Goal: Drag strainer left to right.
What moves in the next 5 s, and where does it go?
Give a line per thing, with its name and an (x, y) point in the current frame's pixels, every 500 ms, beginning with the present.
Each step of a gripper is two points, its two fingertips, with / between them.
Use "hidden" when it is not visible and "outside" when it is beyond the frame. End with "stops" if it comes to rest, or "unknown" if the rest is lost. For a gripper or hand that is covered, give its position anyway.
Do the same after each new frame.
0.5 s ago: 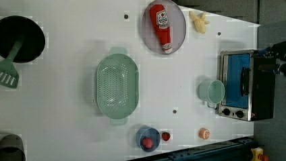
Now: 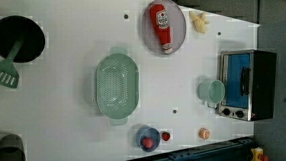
green oval strainer: (117, 86) (117, 86) (117, 86) (117, 86) (117, 86) (126, 88) (136, 90) (160, 87) (176, 83) (187, 83) (192, 84)
black robot gripper: outside outside outside (116, 90)/(123, 113) (118, 76)/(122, 98) (128, 79)/(131, 100) (139, 82)/(141, 102) (160, 79)/(161, 98) (179, 75)/(179, 94) (190, 74)/(190, 92) (194, 75)/(195, 93)

